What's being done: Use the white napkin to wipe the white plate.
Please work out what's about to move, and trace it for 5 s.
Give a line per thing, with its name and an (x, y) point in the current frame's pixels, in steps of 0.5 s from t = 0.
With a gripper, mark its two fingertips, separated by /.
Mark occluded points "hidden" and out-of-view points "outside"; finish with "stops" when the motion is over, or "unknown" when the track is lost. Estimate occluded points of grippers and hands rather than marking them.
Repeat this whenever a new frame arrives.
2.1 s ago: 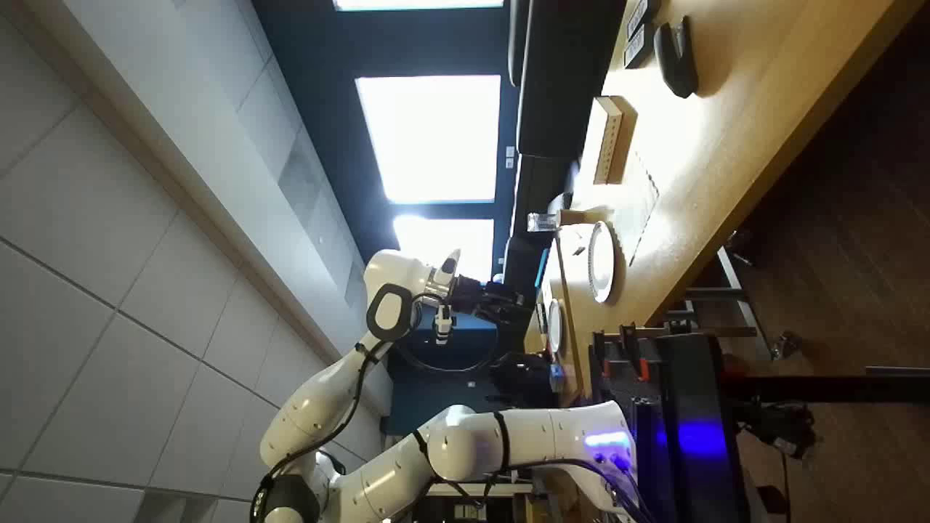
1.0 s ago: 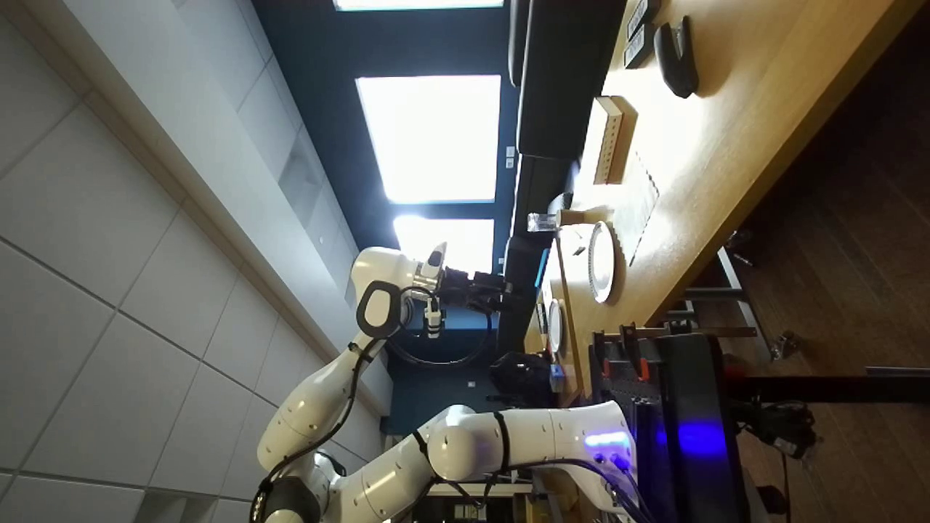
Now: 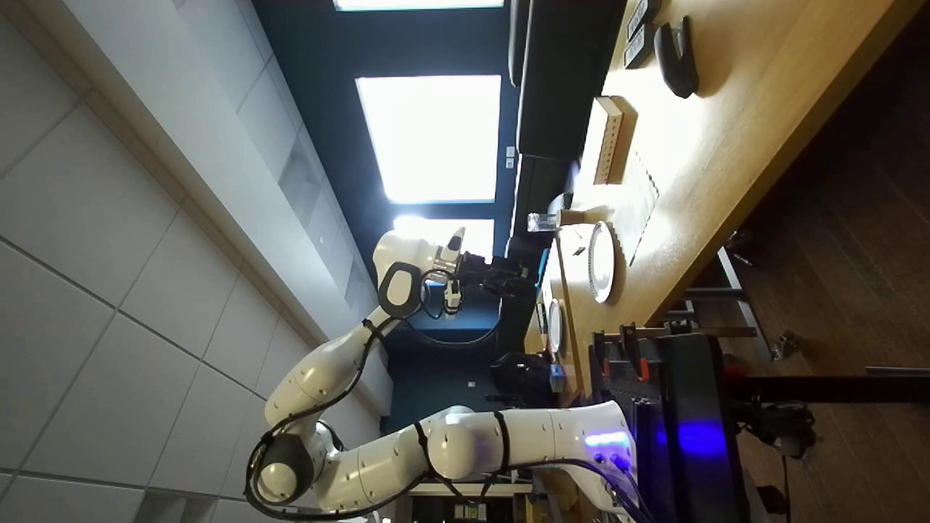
gripper: (538, 278)/(528, 293) (537, 248)/(529, 265) (542, 228)/(536, 245) (551, 219)/(544, 236) (564, 209)/(555, 226) (585, 212)/(574, 229) (596, 207)/(586, 224) (607, 205)/(597, 222) (619, 204)/(609, 221) (632, 202)/(621, 219) (641, 194)/(629, 211)

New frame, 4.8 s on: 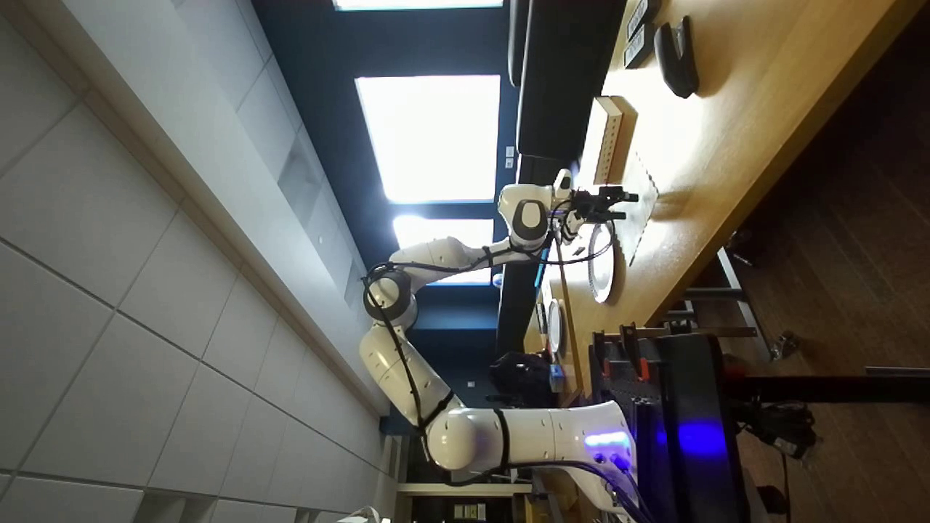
white napkin: (632, 208) (635, 201) (635, 190) (637, 189) (614, 193) (584, 199) (560, 219) (556, 245) (556, 262) (563, 266) (571, 270)
gripper: (637, 197)/(626, 215) (641, 190)/(633, 201) (638, 187)/(637, 189) (638, 187)/(638, 187) (611, 185)/(611, 185) (574, 188)/(574, 188) (549, 212)/(549, 212) (545, 238)/(545, 238) (544, 257)/(544, 257) stops

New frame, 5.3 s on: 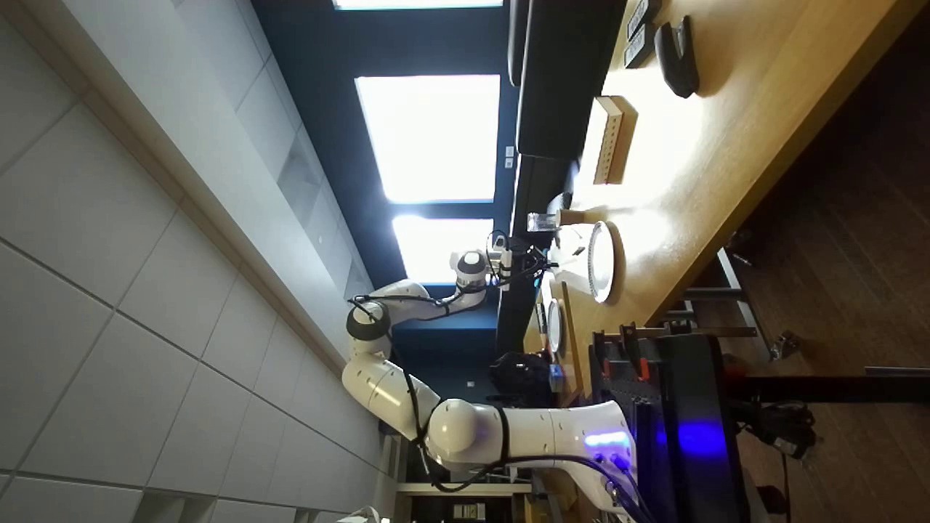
white napkin: (575, 273) (583, 262) (590, 250) (594, 245) (595, 242) (597, 244) (599, 247) (598, 258) (597, 269) (601, 256) (603, 245)
gripper: (557, 265)/(557, 265) (568, 259)/(568, 259) (579, 240)/(579, 240) (585, 237)/(585, 237) (588, 235)/(588, 235) (598, 237)/(598, 237) (601, 240)/(601, 240) (597, 260)/(597, 260) (598, 268)/(598, 268) (604, 243)/(604, 243) (600, 240)/(600, 240)

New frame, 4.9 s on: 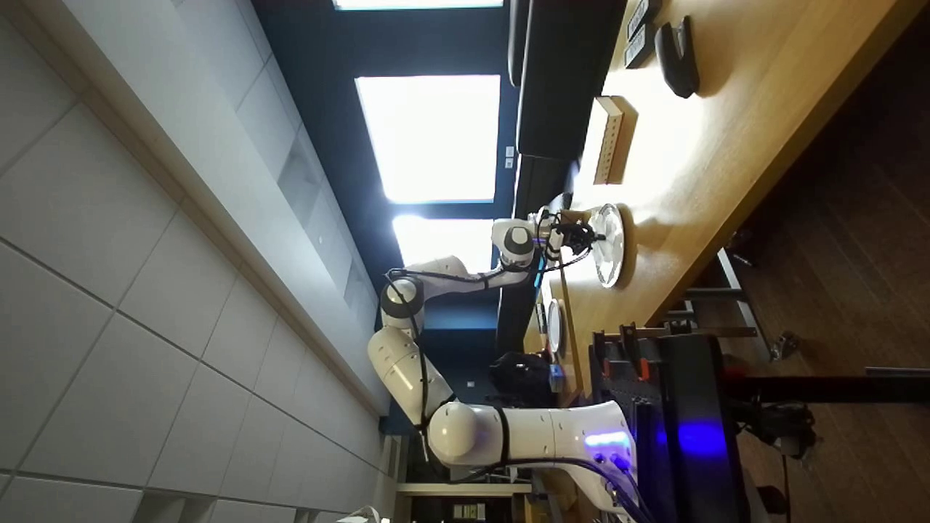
gripper: (604, 237)/(604, 237) (590, 252)/(590, 252) (604, 256)/(604, 256) (609, 243)/(609, 244) (604, 242)/(604, 242) (603, 252)/(603, 252) (600, 254)/(600, 254) (612, 250)/(612, 250) (618, 236)/(618, 236) (600, 230)/(600, 230) (597, 236)/(597, 236)

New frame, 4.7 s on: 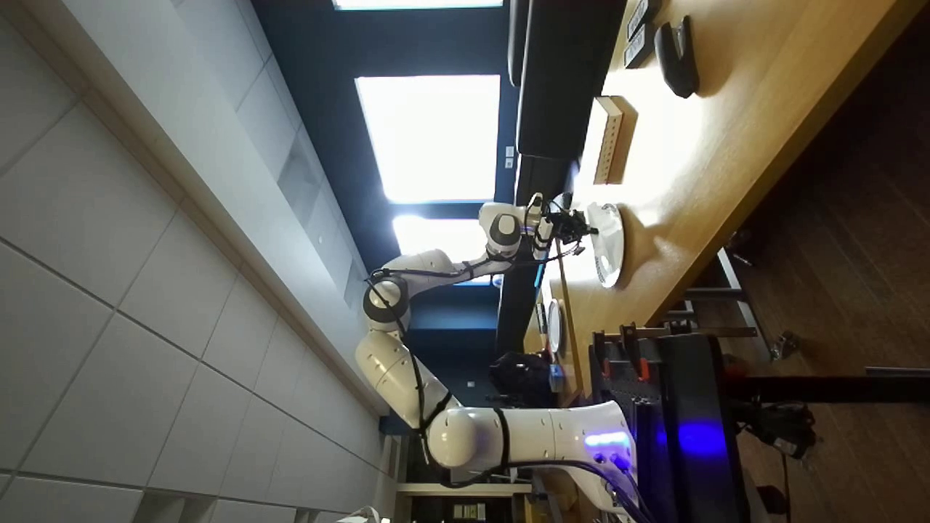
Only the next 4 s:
white napkin: (603, 234) (599, 239) (593, 216) (587, 191) (598, 183) (626, 181) (640, 182) stops
gripper: (597, 231)/(597, 231) (594, 237)/(594, 238) (575, 222)/(574, 222) (580, 189)/(580, 189) (593, 176)/(593, 176) (595, 177)/(592, 185) (575, 175)/(568, 194) (545, 198)/(537, 219) (525, 232)/(514, 251)

